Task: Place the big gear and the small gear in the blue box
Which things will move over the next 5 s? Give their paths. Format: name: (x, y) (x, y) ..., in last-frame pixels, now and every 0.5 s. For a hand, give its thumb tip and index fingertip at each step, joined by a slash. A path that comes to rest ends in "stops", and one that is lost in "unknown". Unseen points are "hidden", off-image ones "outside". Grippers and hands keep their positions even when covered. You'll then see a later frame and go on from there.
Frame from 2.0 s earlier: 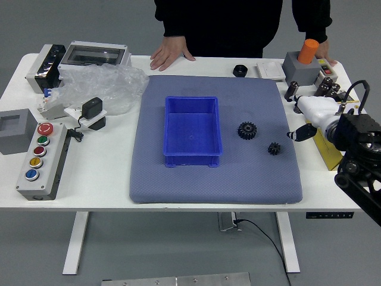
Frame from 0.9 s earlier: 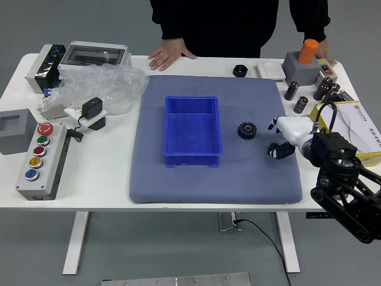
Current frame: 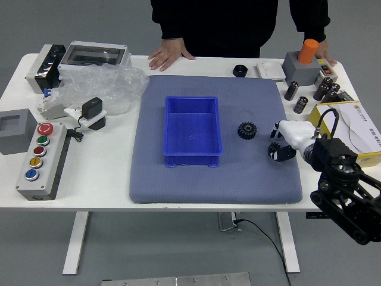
small black gear: (274, 148) (274, 148) (274, 150) (274, 150) (275, 147) (275, 142) (265, 124) (229, 106) (198, 113) (193, 144) (192, 154)
white robot hand: (270, 155)/(271, 136) (271, 157)/(273, 140) (271, 158)/(272, 144) (273, 158)/(273, 144) (275, 156)/(273, 141) (276, 151)/(273, 136) (267, 133)/(263, 118) (232, 116)/(226, 100) (200, 119)/(195, 100) (192, 124)/(194, 98) (208, 115)/(214, 84)
human hand on the left: (194, 59)/(160, 70) (194, 59)/(161, 70) (194, 59)/(161, 70) (194, 59)/(161, 70) (195, 59)/(161, 70) (195, 59)/(161, 70) (194, 59)/(161, 70) (198, 62)/(165, 69) (206, 62)/(176, 68) (207, 57)/(180, 65) (209, 56)/(185, 63)
human hand on the right: (316, 58)/(333, 65) (314, 57)/(333, 65) (299, 50)/(333, 65) (299, 50)/(334, 65) (299, 50)/(334, 65) (299, 50)/(334, 65) (299, 50)/(334, 65) (308, 56)/(332, 64) (340, 68)/(345, 73) (350, 93)/(353, 95) (344, 93)/(350, 95)

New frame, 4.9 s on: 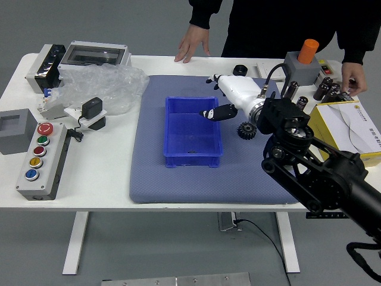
big black gear: (247, 130) (247, 130) (247, 130) (247, 130) (247, 130) (247, 131) (247, 132) (247, 129) (250, 113) (232, 98) (200, 102)
white robot hand: (201, 113)/(207, 82) (233, 120)/(240, 93) (242, 130)/(249, 105) (244, 136)/(250, 115) (241, 139)/(248, 120) (240, 139)/(247, 121) (240, 139)/(246, 122) (242, 136)/(246, 118) (245, 121)/(249, 102) (228, 108)/(231, 87) (198, 114)/(198, 90)
human hand on the left: (209, 56)/(185, 63) (208, 56)/(185, 63) (208, 56)/(185, 63) (207, 56)/(185, 63) (207, 56)/(185, 63) (207, 56)/(185, 63) (206, 56)/(185, 63) (206, 56)/(185, 63) (206, 56)/(185, 62) (196, 40)/(184, 49) (212, 10)/(211, 18)
human hand on the right: (344, 93)/(350, 95) (346, 93)/(349, 95) (346, 93)/(349, 95) (346, 92)/(349, 95) (346, 92)/(349, 94) (346, 88)/(348, 94) (346, 87)/(348, 94) (346, 86)/(348, 94) (345, 84)/(348, 92) (350, 46)/(348, 52) (270, 2)/(257, 11)

